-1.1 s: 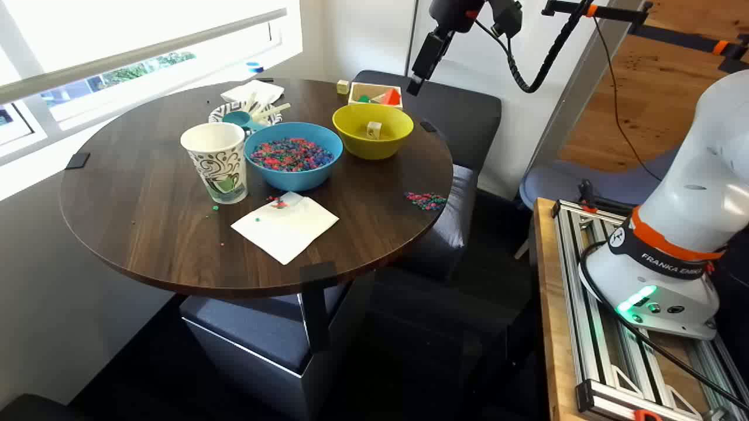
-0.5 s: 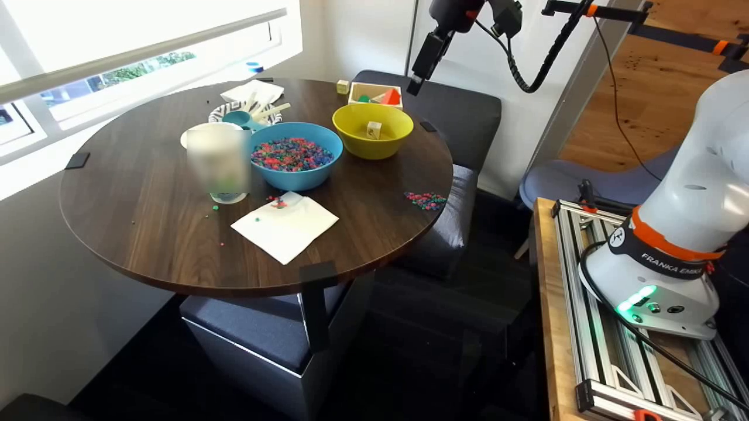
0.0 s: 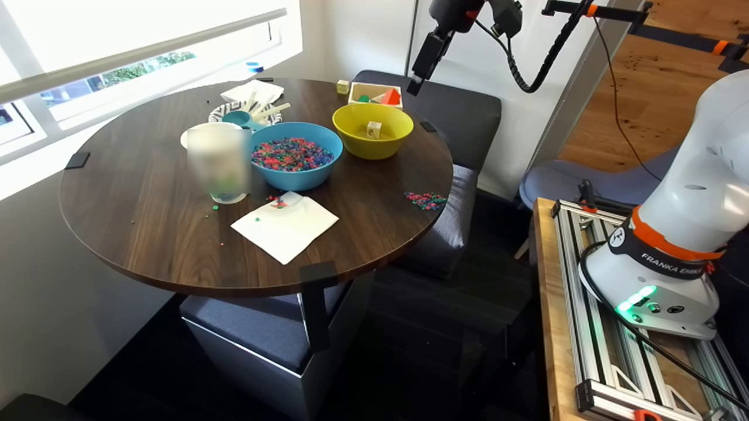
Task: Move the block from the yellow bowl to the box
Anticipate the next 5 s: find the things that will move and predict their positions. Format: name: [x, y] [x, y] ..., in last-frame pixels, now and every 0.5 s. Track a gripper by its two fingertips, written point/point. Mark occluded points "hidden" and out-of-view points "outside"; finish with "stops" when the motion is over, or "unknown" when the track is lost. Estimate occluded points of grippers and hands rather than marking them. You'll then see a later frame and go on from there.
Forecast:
gripper: [423, 78]/[412, 93] [436, 72]/[420, 85] [428, 74]/[412, 86] [399, 85]/[386, 102] [398, 85]/[385, 102] [395, 85]/[382, 102] [389, 111]/[375, 129] [381, 120]/[365, 138] [376, 122]/[361, 141] [375, 118]/[360, 136] [374, 128]/[361, 145]

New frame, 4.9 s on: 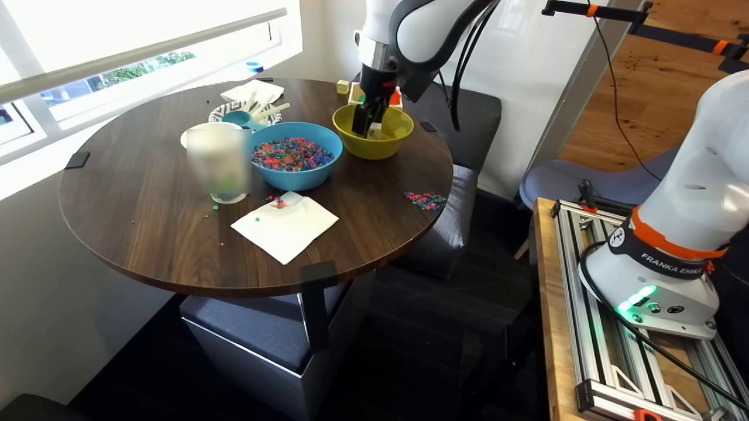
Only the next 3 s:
small wooden block: [373, 130] [372, 129] [370, 124] [388, 92] [389, 76] [378, 80] [374, 94]
gripper: [375, 127]/[361, 145] [379, 130]/[374, 138] [380, 117]/[375, 123] [404, 79]/[396, 82] [403, 73]/[395, 76] [384, 66]/[375, 69] [383, 58]/[360, 64]

